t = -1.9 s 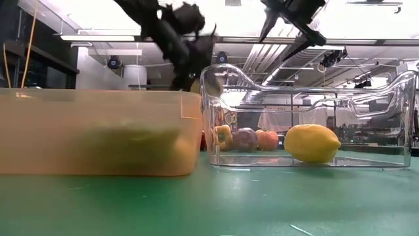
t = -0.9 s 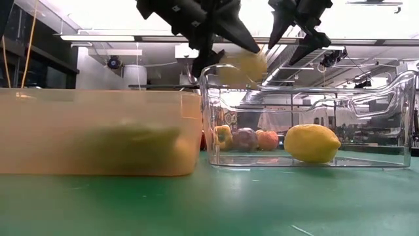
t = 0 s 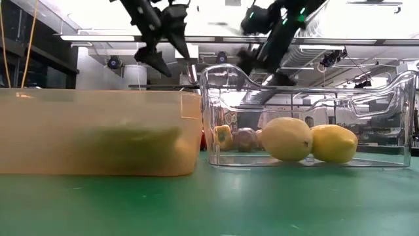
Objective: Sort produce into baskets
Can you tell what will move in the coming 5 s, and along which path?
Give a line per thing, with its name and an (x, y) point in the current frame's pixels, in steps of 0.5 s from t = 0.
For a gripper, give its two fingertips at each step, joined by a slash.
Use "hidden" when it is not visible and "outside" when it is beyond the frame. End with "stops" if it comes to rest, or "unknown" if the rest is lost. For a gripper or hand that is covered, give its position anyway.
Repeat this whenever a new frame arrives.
bright yellow lemon: (332, 144) (332, 144) (332, 144) (332, 144) (332, 144) (332, 144) (332, 131) (347, 138) (358, 143) stops
dark red apple: (245, 140) (254, 124) (263, 108) (278, 71) (320, 64) (317, 66) (304, 133) (310, 135) (314, 136) stops
robot's left gripper: (171, 76)/(188, 60) (168, 82)/(182, 70) (169, 81)/(182, 68) (168, 87)/(182, 73) (185, 89)/(200, 66) (207, 58)/(217, 27) (197, 39)/(204, 7) (169, 61)/(181, 37) (158, 77)/(170, 59) (151, 106)/(164, 84) (154, 104)/(168, 82)
robot's right gripper: (236, 94)/(259, 106) (234, 132)/(258, 138) (241, 135)/(260, 139) (265, 71)/(278, 78) (303, 61)/(314, 81) (300, 64)/(310, 82) (294, 62)/(309, 87) (257, 44)/(277, 66) (243, 74)/(268, 88) (210, 110)/(232, 119) (211, 131)/(235, 134)

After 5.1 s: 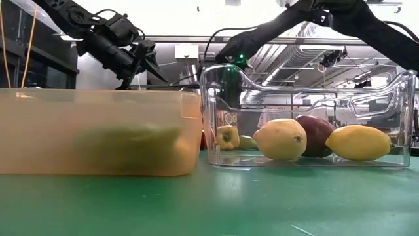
yellow bell pepper: (227, 138) (231, 119) (257, 61) (273, 41) (201, 29) (160, 50) (159, 80) (161, 100) stops
robot's left gripper: (153, 104)/(168, 82) (156, 101)/(169, 80) (158, 100)/(169, 79) (162, 97)/(174, 72) (197, 15)/outside (194, 9)/outside outside (178, 9)/outside (183, 71)/(202, 51) (195, 114)/(212, 110) (195, 136)/(212, 135)
robot's right gripper: (212, 136)/(236, 138) (217, 140)/(236, 141) (245, 63)/(262, 67) (279, 62)/(296, 70) (168, 13)/(180, 49) (133, 27)/(155, 70) (136, 31)/(157, 73) (182, 12)/(193, 44) outside/(264, 18) (253, 32)/(270, 49) (251, 40)/(271, 54)

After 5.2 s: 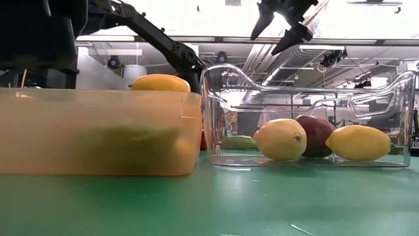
large pale yellow lemon: (280, 140) (280, 140) (280, 140) (280, 140) (280, 140) (290, 139) stops
round crimson fruit with green tip: (204, 140) (200, 127) (198, 47) (210, 18) (227, 11) (235, 72) (234, 127) (231, 136) stops
robot's left gripper: (194, 142)/(211, 142) (198, 125)/(208, 124) (203, 61)/(210, 45) (218, 27)/outside (232, 29)/outside (240, 20)/outside (208, 36)/(222, 11) (181, 107)/(194, 104) (183, 134)/(190, 135) (181, 140)/(188, 144) (195, 123)/(199, 122)
robot's right gripper: (252, 40)/(271, 55) (260, 41)/(278, 54) (299, 29)/(319, 42) (298, 28)/(318, 40) (297, 26)/(316, 39) stops

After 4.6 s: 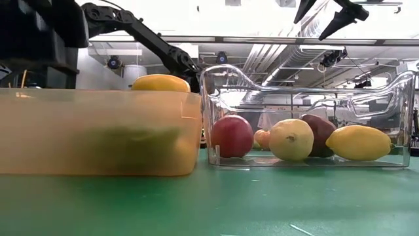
large pale yellow lemon: (291, 140) (291, 140) (291, 140) (291, 140) (294, 140) (306, 140) stops
small yellow lemon: hidden hidden (179, 50) (211, 36) (243, 47) (272, 139) stops
bumpy green gourd: (240, 143) (240, 143) (240, 143) (240, 143) (240, 143) hidden hidden hidden hidden hidden (260, 72)
robot's left gripper: (183, 140)/(188, 143) (203, 108)/(205, 105) (183, 58)/(183, 47) (232, 34)/(233, 18) (241, 31)/(242, 8) (218, 25)/outside (195, 46)/(197, 17) (177, 39)/(181, 10) (172, 43)/(177, 15) stops
robot's right gripper: (295, 24)/(318, 40) (296, 25)/(318, 40) (300, 28)/(321, 41) (300, 28)/(321, 41) (300, 28)/(320, 41) (288, 17)/(309, 35) (237, 54)/(256, 68) (226, 119)/(243, 121) (232, 149)/(248, 147) (230, 124)/(236, 124) (265, 77)/(271, 79)

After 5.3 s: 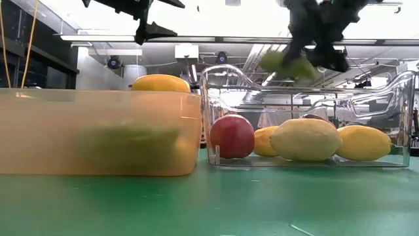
bumpy green gourd: (287, 66) (202, 25) (123, 11) (71, 92) (41, 111) stops
robot's left gripper: (177, 35)/(184, 9) (177, 33)/(186, 6) outside outside outside (166, 14)/outside (196, 42)/(204, 11) (192, 53)/(201, 27) stops
robot's right gripper: (283, 69)/(290, 78) (193, 17)/(198, 37) outside/(131, 24) (114, 1)/(130, 33) outside/(185, 18) (280, 74)/(297, 74) (282, 111)/(296, 109) (278, 112)/(292, 111) (273, 111)/(286, 110) (280, 110)/(294, 107) (277, 111)/(291, 109)

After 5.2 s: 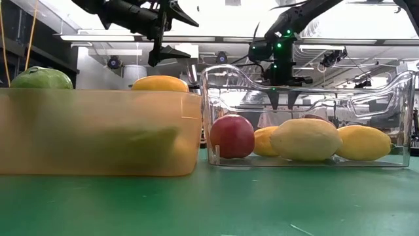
orange-red pomegranate: hidden hidden hidden hidden hidden hidden hidden hidden (248, 74) (229, 47) (194, 29)
robot's left gripper: (191, 56)/(198, 27) (191, 56)/(198, 27) (191, 55)/(198, 25) (191, 55)/(198, 25) (191, 55)/(198, 25) (191, 55)/(198, 26) (195, 45)/(200, 14) (194, 6)/outside (196, 6)/outside outside outside
robot's right gripper: (275, 112)/(289, 110) (269, 115)/(289, 113) (266, 125)/(286, 124) (272, 126)/(287, 124) (264, 124)/(281, 126) (262, 141)/(282, 141) (263, 144)/(282, 144) (262, 121)/(275, 123) (235, 68)/(243, 82) (220, 33)/(231, 57) (164, 30)/(187, 59)

